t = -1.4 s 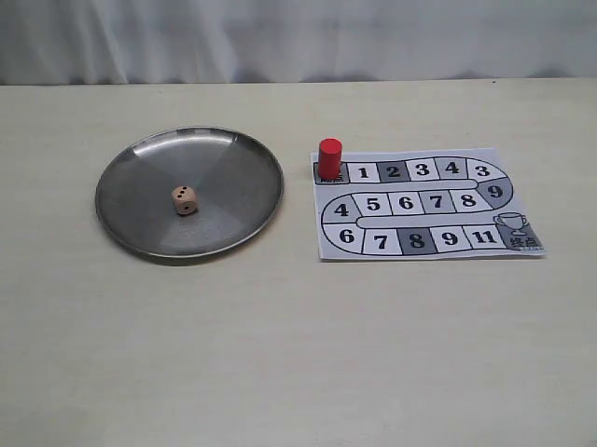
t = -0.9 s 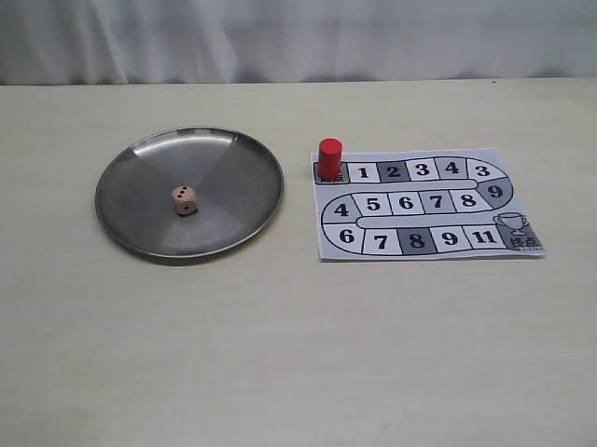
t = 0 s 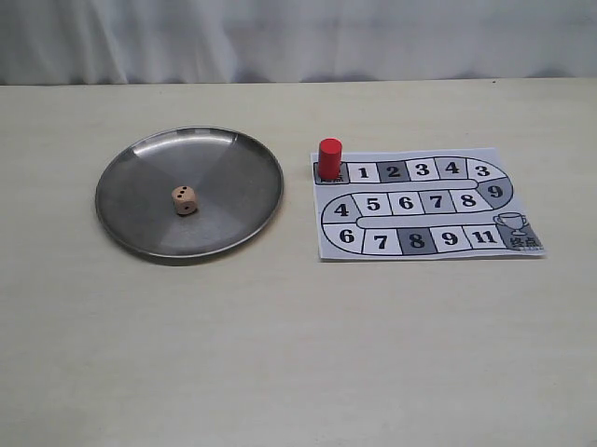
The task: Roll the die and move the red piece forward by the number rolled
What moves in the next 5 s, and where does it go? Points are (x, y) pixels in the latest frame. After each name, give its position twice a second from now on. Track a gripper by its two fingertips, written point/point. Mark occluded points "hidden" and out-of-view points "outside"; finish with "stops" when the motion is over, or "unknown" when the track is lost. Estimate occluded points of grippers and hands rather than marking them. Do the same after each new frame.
wooden die: (185, 200) (185, 200) (185, 200) (185, 200) (185, 200) (185, 200) hidden hidden hidden (402, 212) (400, 219)
robot's right gripper: outside outside outside (427, 221)/(434, 220) (227, 193)/(267, 177) (154, 200)/(194, 179) (171, 208)/(193, 193) (253, 85)/(280, 74) (404, 160)/(430, 155) (376, 169)/(439, 156) (384, 157)/(435, 146)

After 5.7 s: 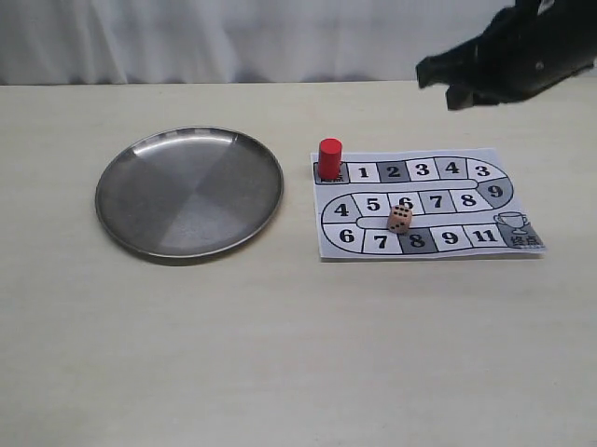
red cylindrical game piece: (329, 158) (329, 158) (329, 158) (329, 158) (329, 158) (329, 158) (329, 158) (332, 158) (342, 123) (354, 103) (357, 147)
robot's right gripper: (451, 98)/(455, 98) (431, 234)/(434, 233) (408, 238)/(411, 237) (407, 239)/(410, 238) (418, 142)/(422, 141) (340, 112)/(394, 100) (314, 145)/(365, 136) (325, 158)/(348, 151) (321, 157)/(345, 152) (346, 82)/(373, 77) (347, 158)/(370, 152)

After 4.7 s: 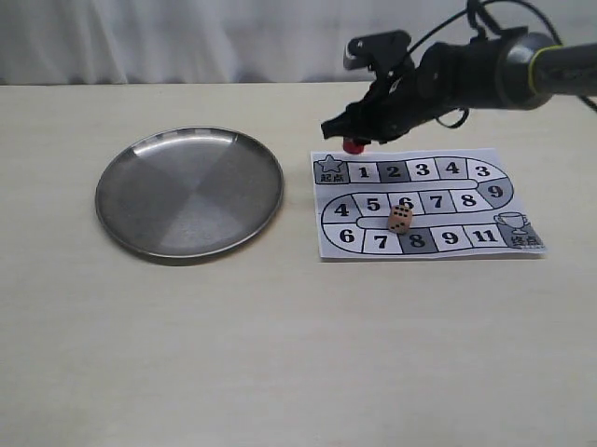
red cylindrical game piece: (355, 135) (358, 155) (365, 126) (420, 61) (406, 127) (398, 157) (404, 126) (426, 92) (436, 81) (447, 70) (462, 110)
robot's right gripper: (344, 135)/(368, 129) (347, 158)/(371, 152) (353, 123)/(378, 116) (408, 46)/(438, 39) (387, 160)/(411, 154) (386, 159)/(410, 153) (392, 124)/(418, 117) (415, 89)/(443, 83) (411, 159)/(436, 154) (421, 114)/(447, 108) (469, 83)/(498, 79)

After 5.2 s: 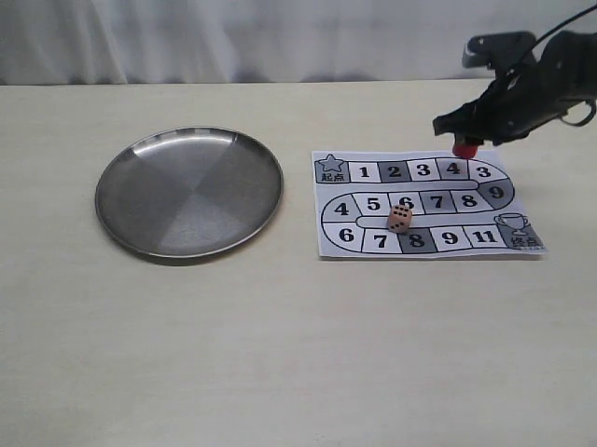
red cylindrical game piece: (469, 141) (460, 159) (471, 139) (493, 118) (490, 141) (494, 130) (513, 90) (517, 113) (507, 179) (508, 183) (506, 183)
robot's right gripper: (457, 134)/(484, 130) (449, 160)/(475, 156) (457, 138)/(484, 134) (492, 68)/(523, 64) (470, 162)/(496, 160) (469, 161)/(496, 159) (508, 67)/(540, 64) (501, 112)/(531, 108) (496, 177)/(524, 175) (498, 185)/(527, 184) (493, 183)/(522, 184)

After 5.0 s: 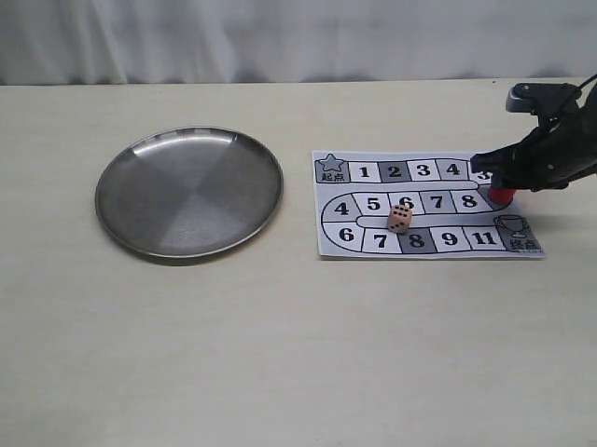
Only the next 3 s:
robot's right gripper: (493, 183)/(522, 184) (479, 187)/(530, 191) (594, 48)/outside outside outside outside outside

